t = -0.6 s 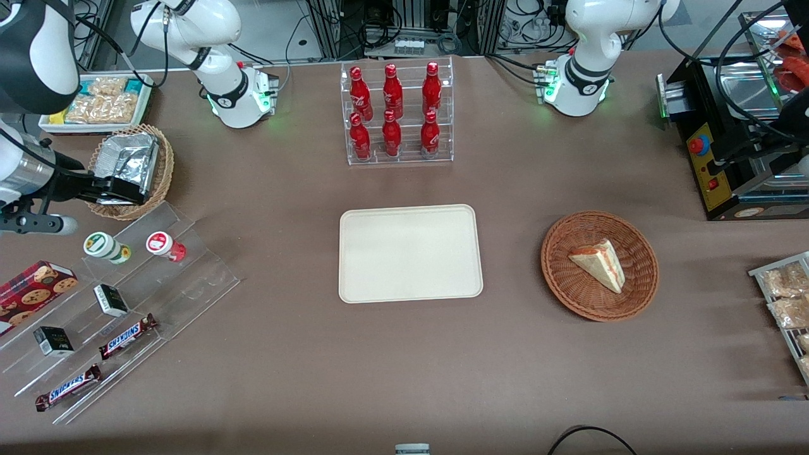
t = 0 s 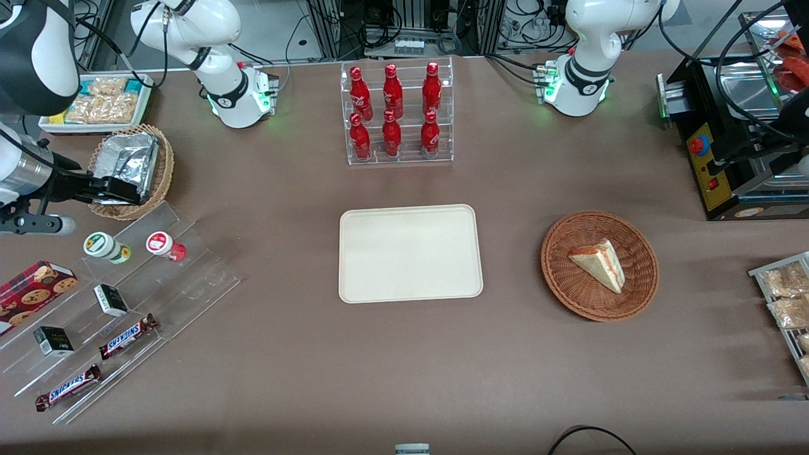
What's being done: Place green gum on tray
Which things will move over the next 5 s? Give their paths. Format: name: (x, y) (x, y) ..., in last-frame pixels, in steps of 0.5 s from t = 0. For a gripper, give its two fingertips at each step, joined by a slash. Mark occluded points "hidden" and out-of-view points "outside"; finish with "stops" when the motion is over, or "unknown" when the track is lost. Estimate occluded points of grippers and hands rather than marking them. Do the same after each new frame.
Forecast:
green gum bottle with white lid: (107, 248) (107, 248) (107, 248) (107, 248) (107, 248) (107, 248) (105, 248) (116, 250) (158, 249) (229, 239) hidden
gripper: (94, 199)/(138, 201) (99, 220)/(141, 215) (80, 233)/(120, 214) (71, 250)/(108, 225) (76, 261)/(111, 236) (86, 261)/(117, 239) (94, 258)/(115, 243) (93, 258)/(115, 242) (141, 258)/(164, 243) (215, 245)/(238, 234) (287, 237)/(310, 232)

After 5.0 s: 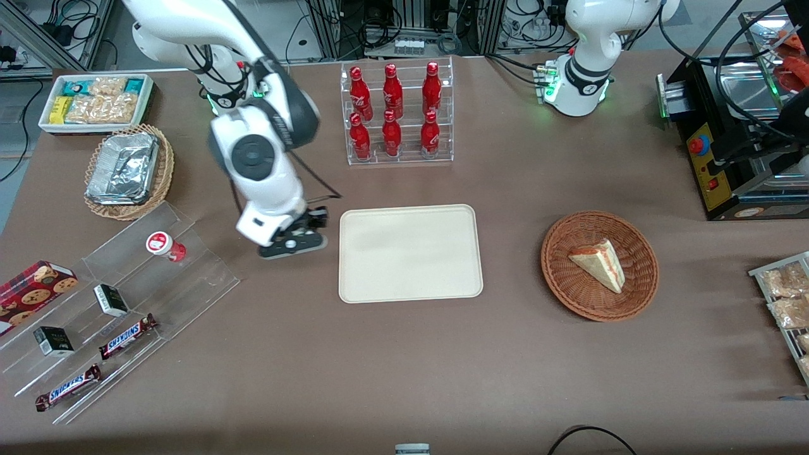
gripper: (292, 237)/(315, 232) (349, 239)/(371, 238) (380, 244)/(401, 245) (389, 246)/(409, 248) (383, 246)/(414, 247) (384, 247)/(417, 247) (379, 245)/(413, 244) (342, 242)/(380, 238) (274, 256)/(314, 249) (200, 267)/(241, 264) (135, 254)/(177, 251)

